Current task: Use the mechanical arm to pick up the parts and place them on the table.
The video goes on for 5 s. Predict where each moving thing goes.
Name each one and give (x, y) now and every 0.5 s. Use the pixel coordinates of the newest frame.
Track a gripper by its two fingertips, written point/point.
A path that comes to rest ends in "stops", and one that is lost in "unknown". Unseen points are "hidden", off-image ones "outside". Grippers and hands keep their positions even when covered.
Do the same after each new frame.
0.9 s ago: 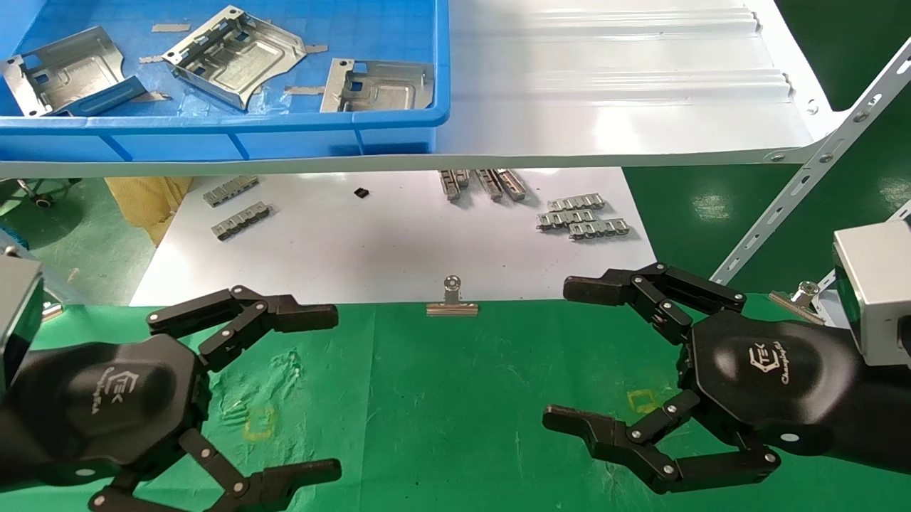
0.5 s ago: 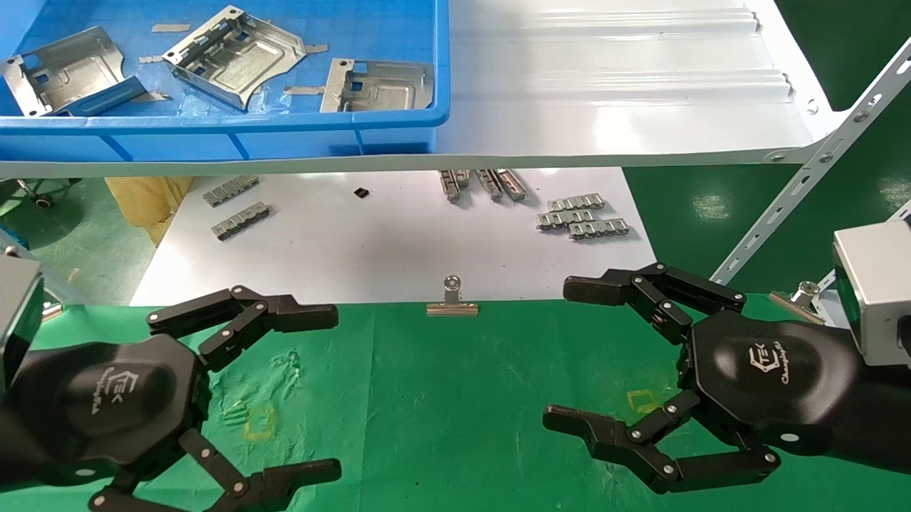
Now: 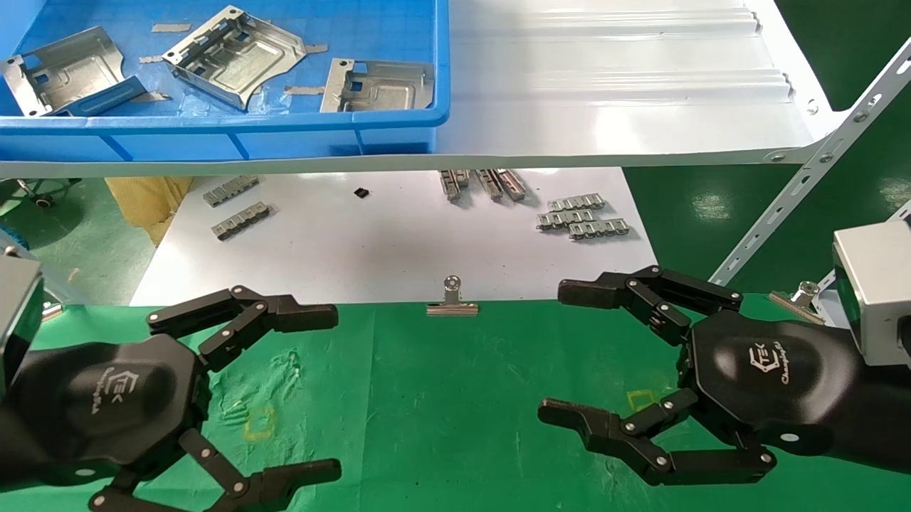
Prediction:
robot's left gripper: (355, 456)/(351, 329) (357, 316)/(339, 211) (299, 8)/outside (250, 33)/outside (244, 46)/(201, 16) (237, 26)/(217, 11) (253, 1)/outside (241, 32)/(236, 25) (238, 38)/(218, 17) (226, 45)/(187, 13) (231, 44)/(200, 21)
robot's right gripper: (622, 388)/(624, 292) (610, 369)/(613, 303) (602, 346)/(604, 320) (601, 337)/(602, 329) (602, 346)/(604, 320) (610, 370)/(613, 302) (622, 388)/(624, 292) stops

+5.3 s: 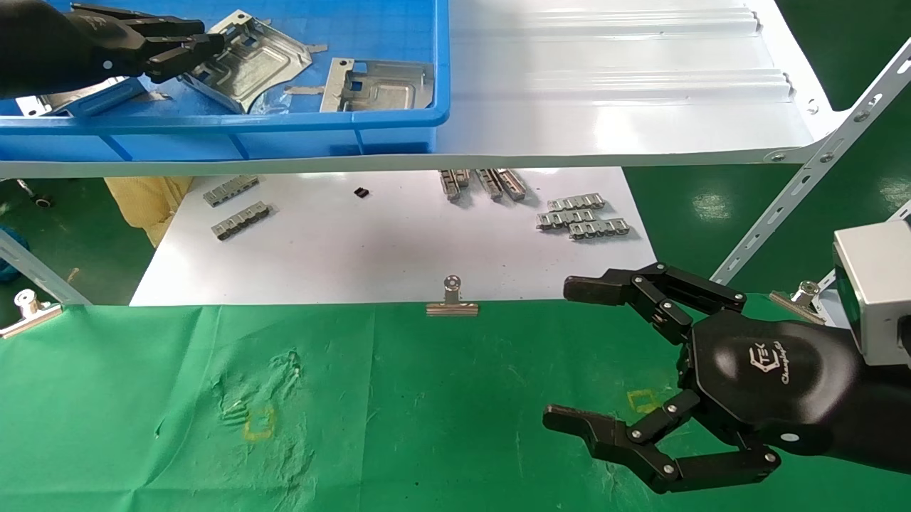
silver sheet metal bracket: (242, 61) (253, 26) (283, 109) (296, 221) (262, 378) (254, 422) stops
robot's left gripper: (230, 37)/(212, 23) outside (310, 20)/(304, 9) (302, 195)/(300, 183) (281, 348)/(282, 338) (277, 377)/(279, 366) (297, 323)/(293, 297) (301, 319)/(289, 269) (316, 326)/(299, 259) (330, 339)/(314, 262) (343, 378)/(331, 283)

